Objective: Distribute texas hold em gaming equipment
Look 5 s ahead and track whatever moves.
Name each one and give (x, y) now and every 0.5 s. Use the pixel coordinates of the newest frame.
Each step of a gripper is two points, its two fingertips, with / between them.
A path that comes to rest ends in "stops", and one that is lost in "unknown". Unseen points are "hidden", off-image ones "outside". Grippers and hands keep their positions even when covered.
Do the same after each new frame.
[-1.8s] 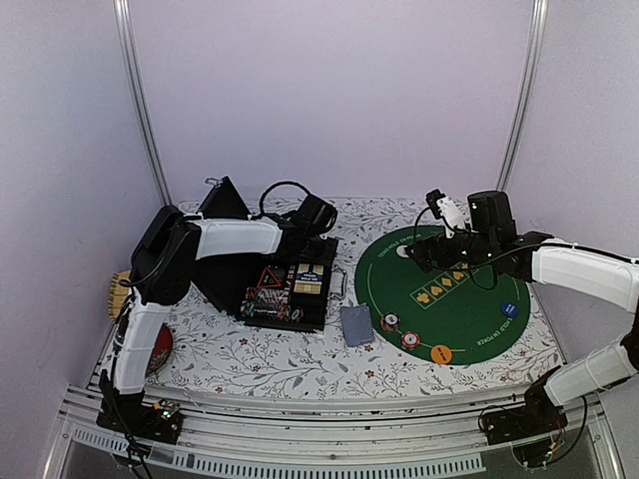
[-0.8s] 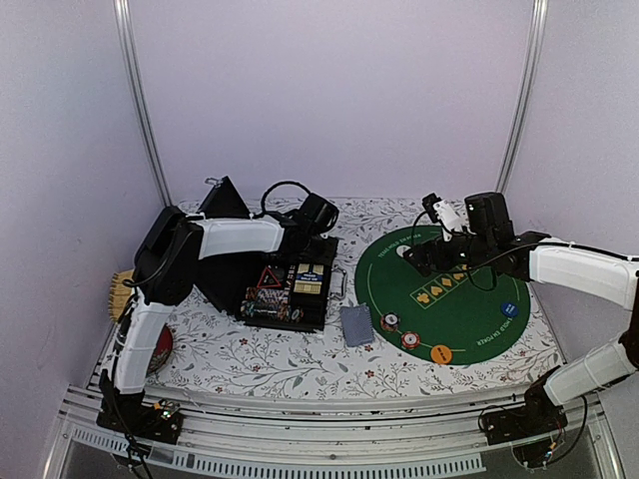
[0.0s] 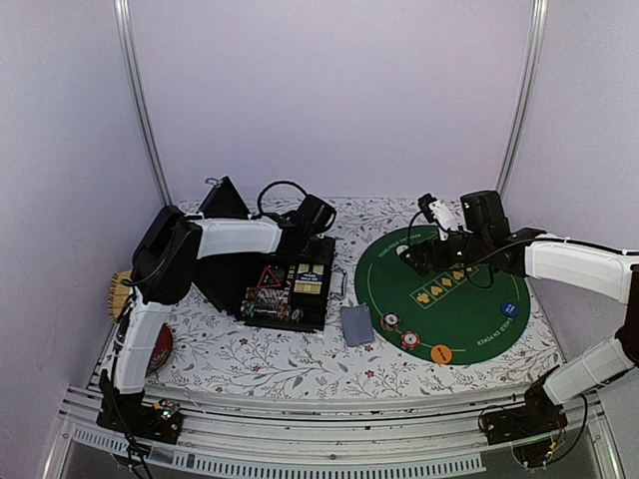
robot's right gripper: (401, 256)/(429, 242) (401, 258)/(428, 243) (401, 260)/(428, 245) (400, 261)/(426, 246) (399, 262)/(426, 247) (399, 265)/(425, 250) (398, 264)/(424, 250) (397, 267)/(422, 252) stops

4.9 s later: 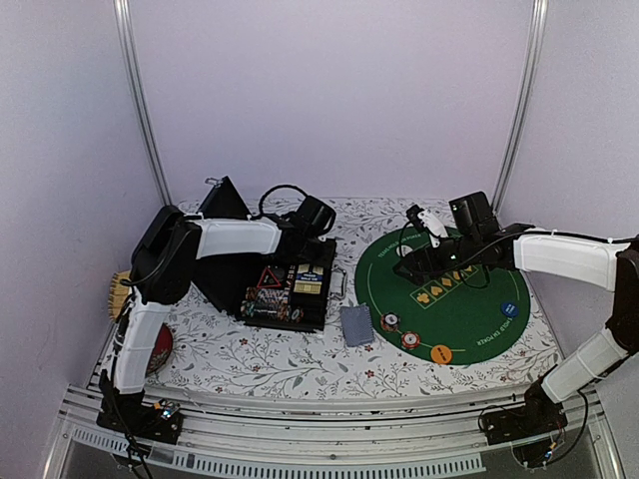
robot's left gripper: (316, 253)/(329, 257) (313, 254)/(330, 257) (312, 255)/(329, 257) (311, 255)/(325, 256) (310, 252)/(324, 254) (313, 248)/(328, 250) (312, 250)/(325, 253) (315, 258)/(326, 261) (313, 251)/(320, 253) (326, 229)/(331, 228) (325, 227)/(329, 226)
robot's right gripper: (395, 270)/(419, 255) (395, 270)/(419, 255) (395, 269)/(419, 254) (394, 272)/(418, 257) (394, 272)/(418, 258) (393, 274)/(416, 260) (393, 275)/(416, 260) (392, 273)/(415, 259) (394, 270)/(417, 255) (361, 269)/(370, 225) (327, 256)/(329, 214)

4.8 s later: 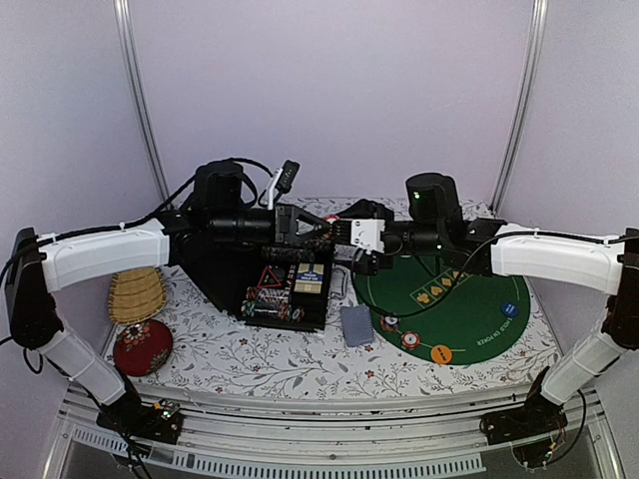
red poker chips: (329, 223) hidden hidden hidden hidden hidden hidden (371, 242) hidden hidden hidden
robot's left gripper: (324, 229)/(328, 228) (327, 229)/(331, 228) (328, 230)/(332, 229) (331, 236)/(335, 234) (332, 240)/(335, 239) (332, 236)/(336, 235) (333, 240)/(338, 237) (323, 240)/(334, 235) (305, 246)/(318, 242) (291, 259)/(304, 257) (284, 255)/(296, 254)
robot's right gripper: (333, 261)/(335, 217) (321, 247)/(324, 213) (318, 240)/(320, 219) (320, 245)/(322, 224) (322, 250)/(326, 219) (322, 248)/(329, 222) (325, 250)/(329, 230) (338, 257)/(342, 239) (430, 267)/(438, 256) (493, 277)/(504, 272) (506, 288)/(516, 285)

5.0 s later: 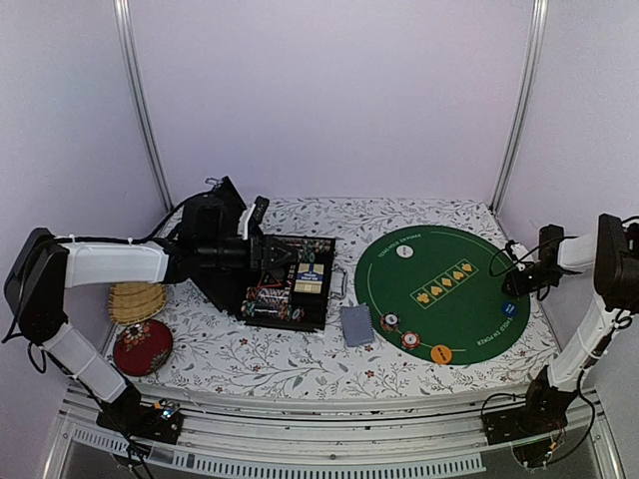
robot's left gripper: (284, 255)/(296, 254) (280, 256)/(293, 255) (278, 254)/(291, 253) (274, 252)/(288, 251) (263, 250)/(280, 248) (282, 248)/(302, 251) (279, 246)/(300, 249) (274, 250)/(295, 254) (273, 249)/(294, 253) (271, 248)/(292, 253) (268, 246)/(288, 250)
robot's right gripper: (506, 288)/(516, 285) (503, 285)/(518, 281) (498, 283)/(520, 277) (502, 240)/(529, 233) (456, 198)/(483, 182) (382, 232)/(407, 209) (337, 308)/(373, 294) (336, 323)/(372, 311) (337, 328)/(369, 315) (337, 320)/(357, 312) (337, 346)/(354, 335)

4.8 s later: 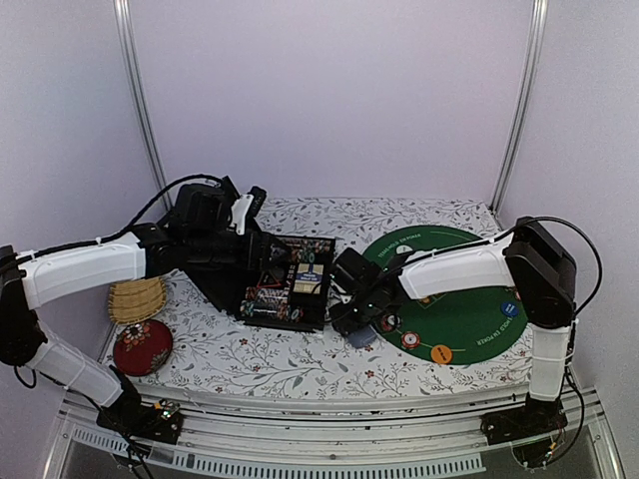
blue-backed card deck: (355, 328) (338, 351) (323, 370) stops
robot's left gripper: (269, 247)/(290, 251) (263, 242)/(284, 246) (243, 232)/(264, 235) (244, 230)/(265, 238) (292, 250)/(309, 285) (306, 347)/(308, 380) (281, 362)/(284, 368) (290, 377)/(292, 381) (295, 379)/(297, 383) (286, 365)/(291, 373) (306, 338)/(316, 377)
robot's right gripper: (336, 330)/(355, 321) (334, 380)/(346, 365) (309, 383)/(312, 364) (304, 392)/(306, 352) (332, 290)/(354, 255) (373, 356)/(383, 352) (368, 385)/(368, 384) (353, 374)/(354, 374) (344, 371)/(344, 371) (357, 362)/(359, 362) (351, 345)/(380, 338)

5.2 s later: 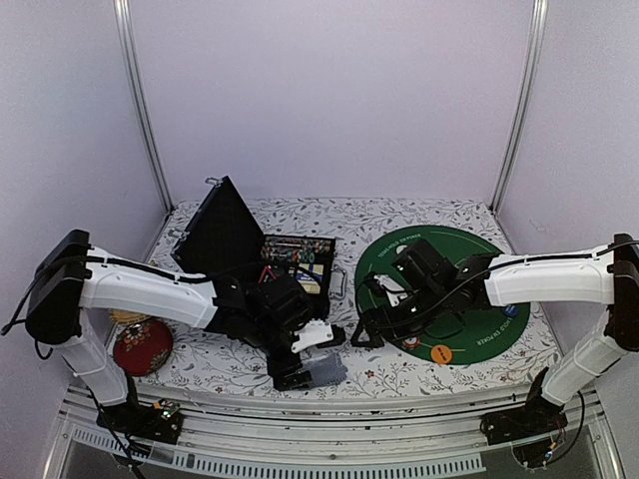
blue-backed card deck: (321, 371) (321, 371) (322, 370) (326, 364) (328, 341) (327, 326) (326, 320) stops
robot's left gripper: (305, 350)/(312, 388) (317, 354)/(320, 392) (315, 358)/(319, 387) (320, 362)/(322, 382) (316, 349)/(319, 370) (318, 326)/(323, 348) (317, 313)/(324, 339) (317, 304)/(327, 343) (322, 314)/(328, 343) (322, 318)/(328, 342) (322, 319)/(326, 341)
robot's right gripper: (352, 343)/(383, 336) (354, 347)/(385, 340) (356, 348)/(386, 343) (357, 347)/(385, 345) (362, 326)/(383, 330) (339, 316)/(350, 321) (327, 324)/(327, 324) (328, 324)/(329, 324) (327, 322)/(328, 322) (329, 325)/(334, 325) (335, 325)/(344, 324)

